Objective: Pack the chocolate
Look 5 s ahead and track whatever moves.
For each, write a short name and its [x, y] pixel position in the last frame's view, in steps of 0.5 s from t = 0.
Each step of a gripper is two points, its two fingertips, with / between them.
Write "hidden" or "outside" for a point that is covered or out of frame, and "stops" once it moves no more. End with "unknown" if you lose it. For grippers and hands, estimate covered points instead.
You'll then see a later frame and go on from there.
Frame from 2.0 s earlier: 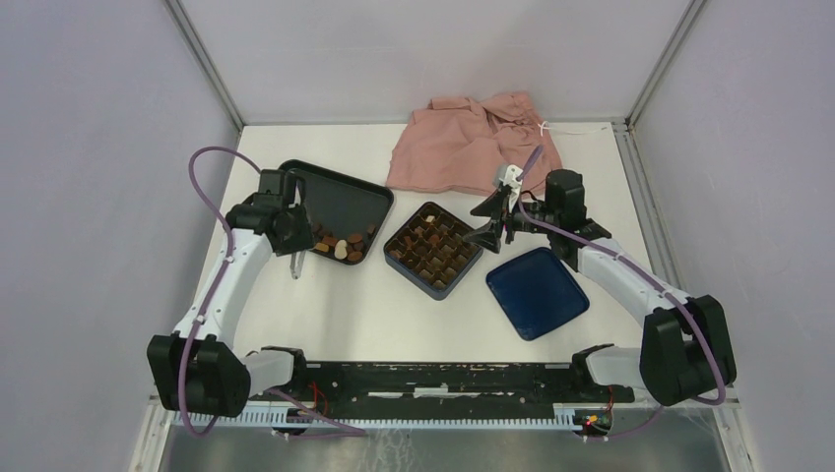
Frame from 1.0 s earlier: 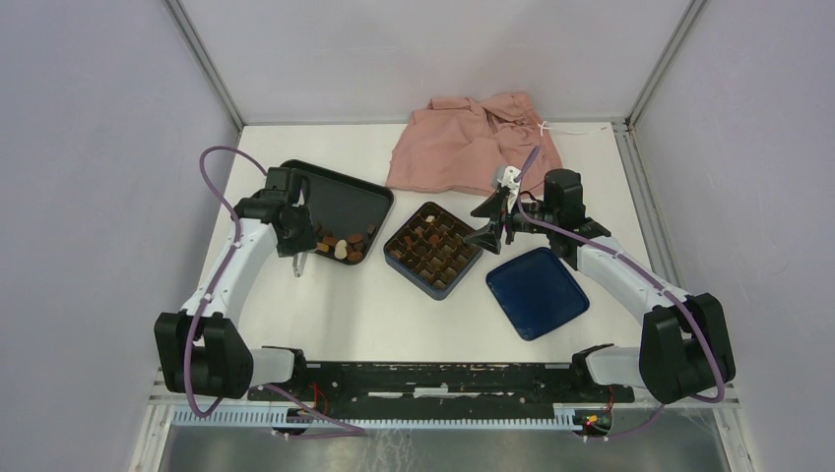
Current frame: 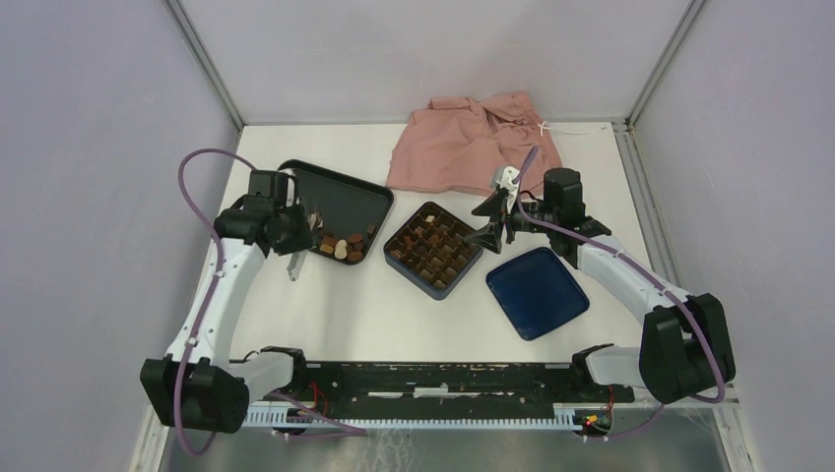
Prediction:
metal tongs: [304, 245] [351, 241] [400, 247] [419, 248] [419, 248] [419, 245] [399, 238] [351, 253] [329, 250] [311, 246] [309, 247]
robot's left gripper: [303, 246]/[314, 244] [348, 239]/[356, 237] [405, 249]/[413, 249] [418, 252]/[427, 252] [416, 252]/[425, 253] [415, 249]/[427, 251] [398, 240]/[410, 241] [345, 257]/[360, 257] [318, 252]/[333, 249] [309, 251]/[321, 246] [311, 250]/[320, 245]
robot's right gripper: [465, 237]/[472, 213] [480, 228]/[489, 204] [486, 224]/[497, 200] [487, 223]/[498, 200] [487, 225]/[497, 202] [487, 225]/[497, 202] [486, 226]/[496, 202] [483, 226]/[493, 203] [476, 234]/[483, 209] stops

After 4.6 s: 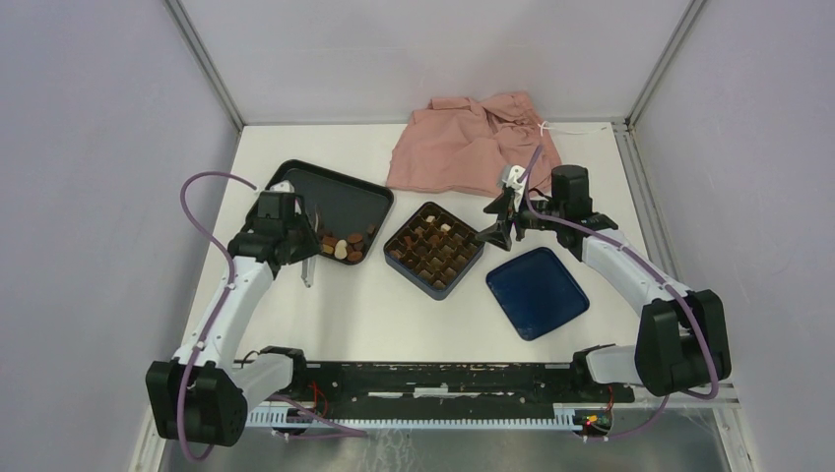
metal tongs: [311, 246] [309, 248] [307, 249] [307, 247] [307, 245] [308, 244] [309, 240] [308, 236] [326, 230] [361, 246] [398, 266]
robot's left gripper: [309, 250]/[320, 245] [309, 250]/[318, 245] [309, 254]/[318, 247] [312, 251]/[320, 243] [311, 249]/[320, 240] [313, 248]/[322, 239] [314, 246]/[323, 238] [314, 237]/[319, 233] [332, 235]/[337, 233] [362, 250]/[366, 250] [398, 271]/[402, 273]

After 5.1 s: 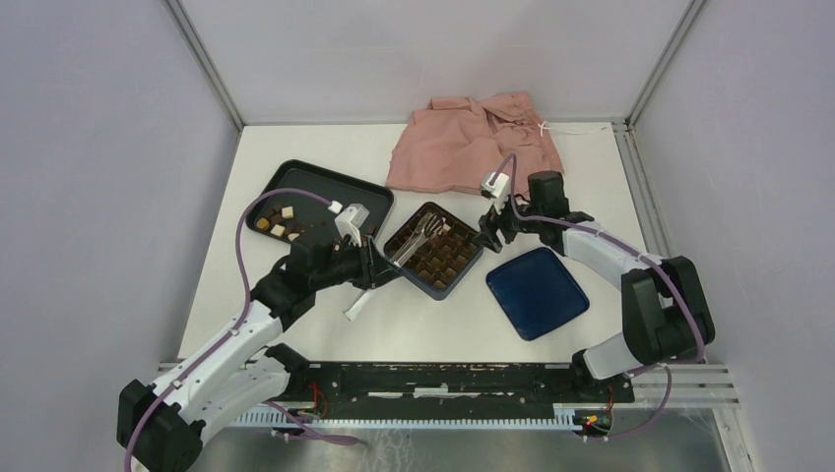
metal tongs: [397, 265] [395, 264] [393, 265] [393, 264] [393, 264] [394, 265] [396, 267] [403, 275] [407, 274] stops
robot's left gripper: [398, 269]/[402, 270] [395, 266]/[400, 267] [394, 268]/[398, 269] [393, 267]/[398, 268] [394, 267]/[398, 268] [394, 268]/[398, 270] [397, 273]/[402, 274] [404, 280]/[409, 282] [408, 278]/[413, 279] stops
robot's right gripper: [473, 239]/[485, 217] [473, 233]/[483, 220] [475, 231]/[475, 230] [477, 215]/[477, 215] [478, 216]/[478, 216] [476, 221]/[476, 221] [472, 223]/[472, 223] [471, 227]/[471, 227] [470, 229]/[470, 229] stops

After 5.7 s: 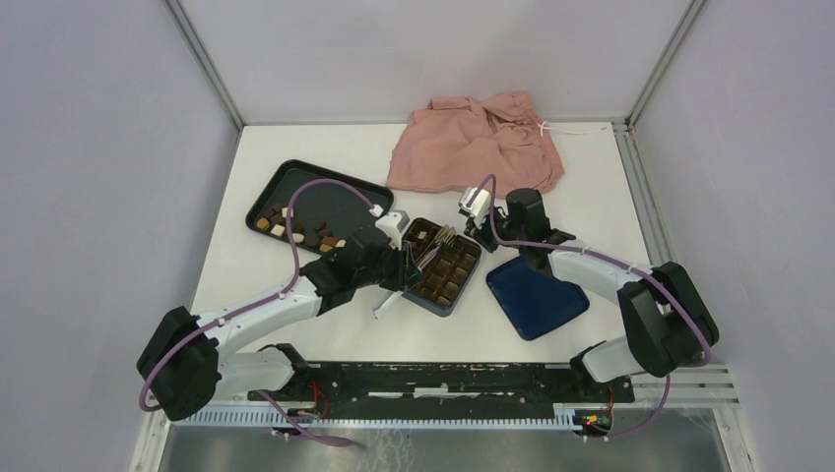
metal tongs: [416, 271] [418, 272] [419, 269] [396, 259] [357, 247] [317, 235] [307, 231] stops
robot's left gripper: [415, 274]/[422, 276] [416, 275]/[424, 277] [417, 273]/[428, 276] [408, 259]/[419, 261] [335, 248]/[346, 246] [311, 246]/[322, 243] [311, 239]/[323, 237] [308, 240]/[321, 238] stops

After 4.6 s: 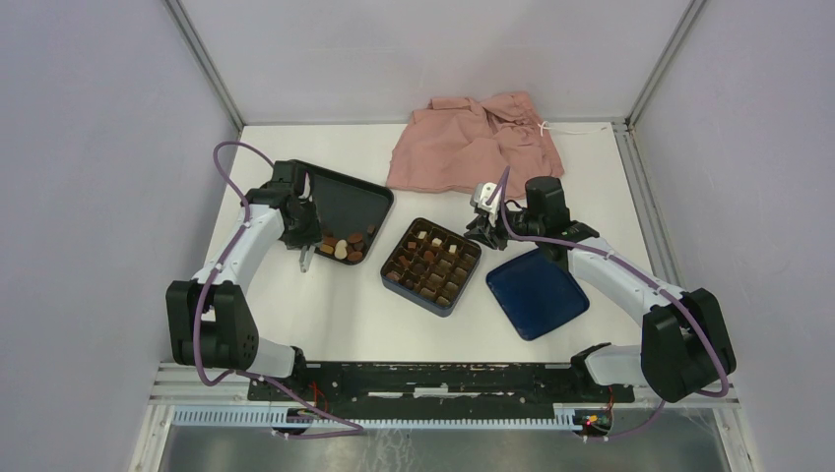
metal tongs: [307, 235] [305, 228] [322, 227] [362, 242] [406, 266] [400, 269] [390, 271] [386, 270] [387, 269] [395, 272] [406, 282]
robot's left gripper: [307, 247]/[318, 245] [305, 240]/[316, 237] [314, 228]/[325, 225] [370, 249]/[378, 249] [405, 271]/[412, 273] [399, 273]/[408, 274] [389, 272]/[398, 273] [386, 273]/[395, 274] [387, 270]/[396, 272] [395, 274]/[404, 276] [408, 286]/[417, 289]

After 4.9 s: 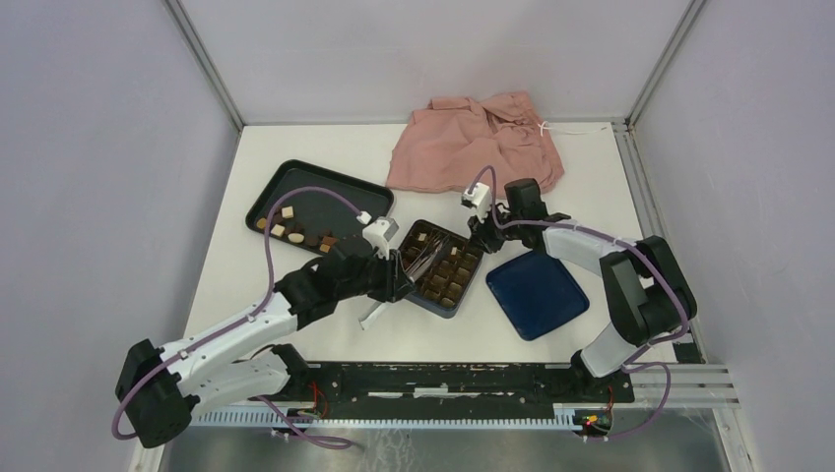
metal tongs: [404, 282] [411, 285] [416, 284] [414, 278] [369, 250] [303, 231] [288, 231] stops
robot's left gripper: [406, 283]/[415, 286] [409, 290]/[417, 293] [412, 287]/[422, 290] [409, 285]/[420, 288] [362, 243]/[373, 243] [296, 241]/[306, 235] [291, 238]/[302, 232] [286, 235]/[298, 229] [287, 239]/[299, 233] stops
robot's right gripper: [468, 243]/[471, 237] [468, 239]/[477, 222] [471, 235]/[480, 218] stops

